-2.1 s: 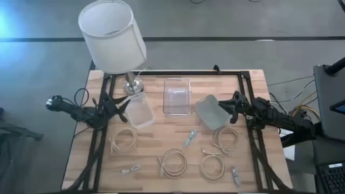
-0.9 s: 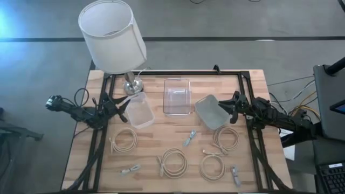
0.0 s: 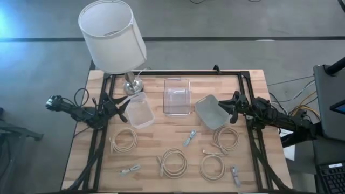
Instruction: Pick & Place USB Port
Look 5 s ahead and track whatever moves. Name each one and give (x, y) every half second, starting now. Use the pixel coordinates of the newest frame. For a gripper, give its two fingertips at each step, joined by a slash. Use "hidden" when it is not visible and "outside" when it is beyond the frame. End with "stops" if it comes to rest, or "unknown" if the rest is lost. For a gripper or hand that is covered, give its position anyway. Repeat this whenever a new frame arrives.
robot's right gripper: (218, 104)/(219, 103) (218, 104)/(219, 102) (218, 104)/(219, 103) (218, 104)/(219, 103) (218, 104)/(219, 102) (218, 104)/(219, 103) (218, 104)/(219, 102) (218, 104)/(219, 103) (218, 104)/(219, 102) (218, 104)/(218, 103) (222, 94)/(223, 93)

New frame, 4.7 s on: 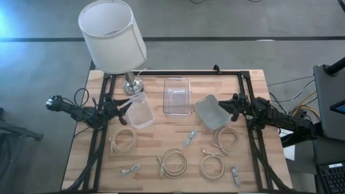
coiled white cable: (124, 140) (124, 140) (124, 140) (124, 140) (124, 140) (124, 140) (124, 140) (127, 142) (138, 129) (142, 107) (136, 106)
robot's left gripper: (130, 100)/(132, 103) (129, 98)/(131, 101) (133, 103)/(135, 110) (138, 111)/(139, 119) (129, 123)/(129, 131) (122, 125)/(123, 132) (121, 127)/(123, 133) (128, 132)/(128, 132) (141, 120)/(141, 121) (134, 92)/(135, 93) (128, 92)/(129, 93)
robot's right gripper: (219, 103)/(219, 102) (226, 89)/(227, 88) (224, 103)/(223, 98) (210, 104)/(209, 97) (196, 114)/(195, 109) (189, 117)/(188, 111) (187, 118)/(186, 112) stops

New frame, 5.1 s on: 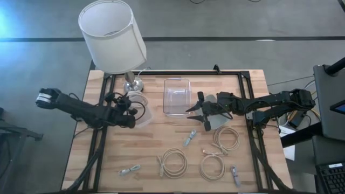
robot's left gripper: (128, 93)/(129, 94) (129, 95)/(130, 96) (130, 95)/(132, 98) (137, 94)/(140, 99) (157, 112)/(157, 118) (163, 128)/(163, 134) (167, 144)/(166, 149) (169, 149)/(168, 154) (171, 148)/(171, 153) stops

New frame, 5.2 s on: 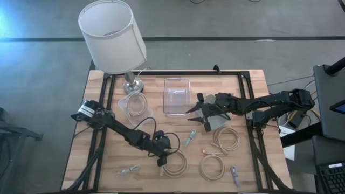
coiled white cable: (174, 163) (174, 162) (172, 160) (170, 156) (166, 150) (157, 136) (146, 117) (140, 109) (139, 108) stops
robot's left gripper: (171, 149)/(172, 154) (172, 148)/(173, 153) (173, 148)/(173, 149) (171, 145)/(171, 146) (169, 141)/(169, 141) (158, 123)/(158, 123) (143, 102)/(143, 102) (141, 98)/(141, 99) (139, 97)/(140, 98) (140, 96)/(142, 99) (146, 108)/(149, 112)

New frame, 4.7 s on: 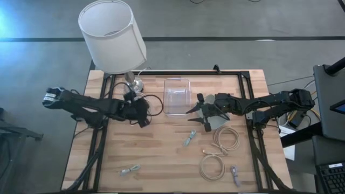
robot's left gripper: (146, 104)/(148, 108) (150, 110)/(154, 113) (150, 109)/(154, 112) (151, 110)/(152, 111) (153, 107)/(153, 107) (152, 100)/(152, 100) (147, 107)/(147, 107) (138, 109)/(138, 109) (136, 101)/(136, 101) (144, 102)/(144, 102) (154, 122)/(154, 122)
robot's right gripper: (187, 120)/(186, 114) (187, 120)/(186, 114) (187, 120)/(186, 114) (187, 120)/(186, 114) (187, 120)/(186, 114) (187, 120)/(186, 114) (188, 120)/(186, 114) (188, 120)/(187, 114) (188, 120)/(187, 114) (188, 121)/(187, 115) (192, 133)/(190, 127)

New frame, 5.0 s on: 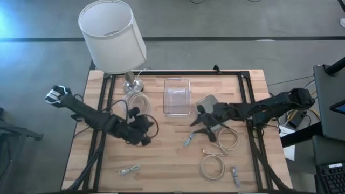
small light blue bundled USB cable: (190, 138) (190, 138) (190, 138) (190, 138) (190, 138) (190, 138) hidden hidden hidden hidden (179, 107)
robot's left gripper: (154, 122)/(154, 122) (153, 125)/(154, 129) (154, 125)/(155, 130) (154, 125)/(156, 131) (159, 130)/(159, 136) stops
robot's right gripper: (192, 133)/(190, 127) (192, 134)/(190, 129) (192, 134)/(190, 129) (192, 134)/(190, 129) (191, 134)/(189, 128) (188, 127)/(186, 121) (185, 144)/(183, 138) (187, 146)/(185, 140) (187, 143)/(185, 140) (185, 134)/(185, 133) (175, 107)/(175, 107)

